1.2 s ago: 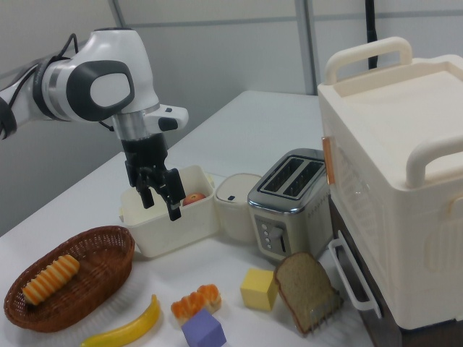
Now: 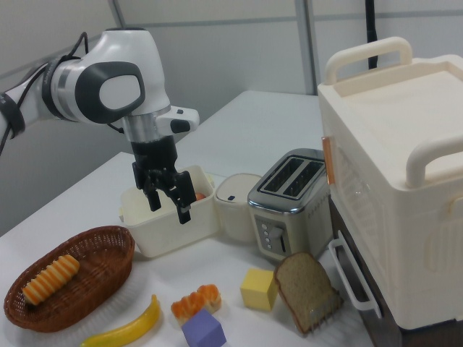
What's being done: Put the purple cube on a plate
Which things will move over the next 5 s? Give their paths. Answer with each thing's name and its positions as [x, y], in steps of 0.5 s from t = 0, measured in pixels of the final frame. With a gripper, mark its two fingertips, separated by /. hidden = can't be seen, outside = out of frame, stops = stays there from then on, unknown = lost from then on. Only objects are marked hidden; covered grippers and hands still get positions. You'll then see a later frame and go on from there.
purple cube: [204, 332] [204, 332] [204, 332] [204, 332] [204, 332] [204, 332] [204, 332] [204, 332] [205, 332] [207, 331] [217, 331]
gripper: [185, 222]/[158, 210] [190, 223]/[162, 212] [190, 226]/[162, 214] [191, 227]/[163, 215] [194, 234]/[165, 222] [207, 251]/[175, 238] [199, 272]/[167, 257] [209, 313]/[178, 297] [220, 342]/[190, 324] [217, 337]/[192, 319] [219, 340]/[203, 327]

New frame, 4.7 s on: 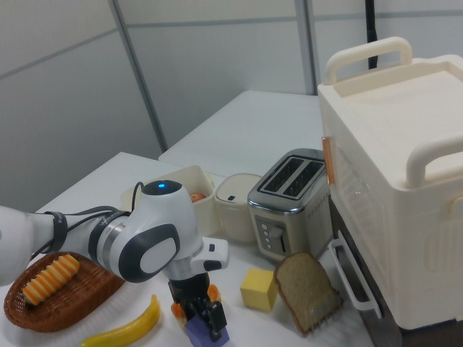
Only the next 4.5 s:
purple cube: [207, 331] [222, 330] [234, 330] hidden hidden hidden hidden hidden hidden hidden
gripper: [217, 338]/[194, 321] [224, 345]/[208, 331] outside/[233, 332] outside outside outside [285, 341]/[243, 313] [227, 269]/[189, 250] [156, 225]/[124, 215] [158, 225]/[128, 214]

